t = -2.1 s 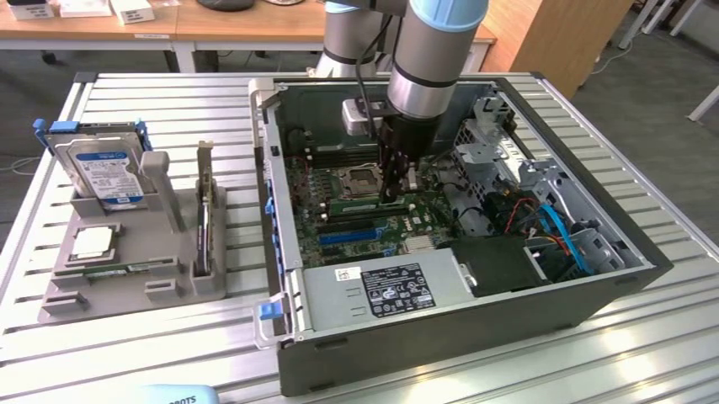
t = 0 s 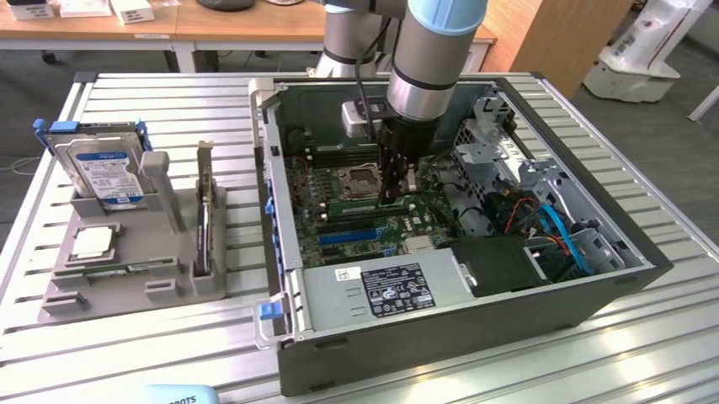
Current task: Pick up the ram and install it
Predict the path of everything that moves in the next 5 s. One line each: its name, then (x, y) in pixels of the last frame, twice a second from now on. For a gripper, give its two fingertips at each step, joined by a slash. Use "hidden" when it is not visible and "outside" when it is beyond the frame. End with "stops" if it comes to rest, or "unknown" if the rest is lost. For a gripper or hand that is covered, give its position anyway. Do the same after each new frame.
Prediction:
gripper: (386, 202)/(386, 203) (386, 202)/(386, 203) (385, 203)/(386, 204) (385, 203)/(386, 204) (385, 201)/(386, 206) (384, 198)/(388, 209) (384, 197)/(388, 207) (385, 193)/(389, 203) (386, 188)/(390, 199) (388, 184)/(392, 194) (389, 180)/(393, 190)

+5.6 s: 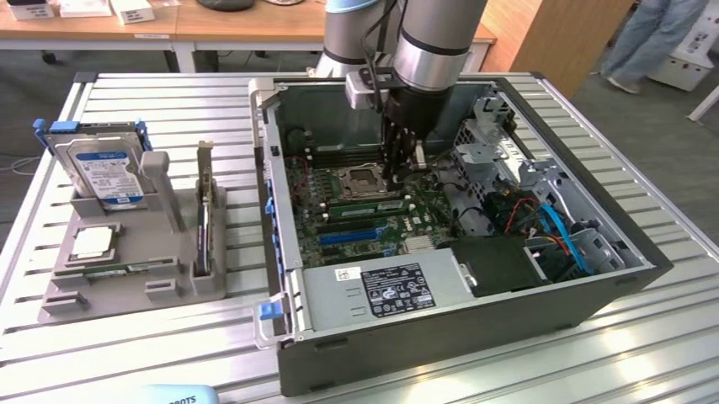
gripper: (389, 179)/(393, 189) (389, 178)/(393, 188) (389, 178)/(393, 188) (389, 178)/(393, 188) (390, 178)/(393, 188) (391, 183)/(391, 183) (391, 183)/(391, 183) (393, 183)/(393, 183) (398, 182)/(398, 182) (404, 182)/(404, 182) (410, 181)/(410, 181)

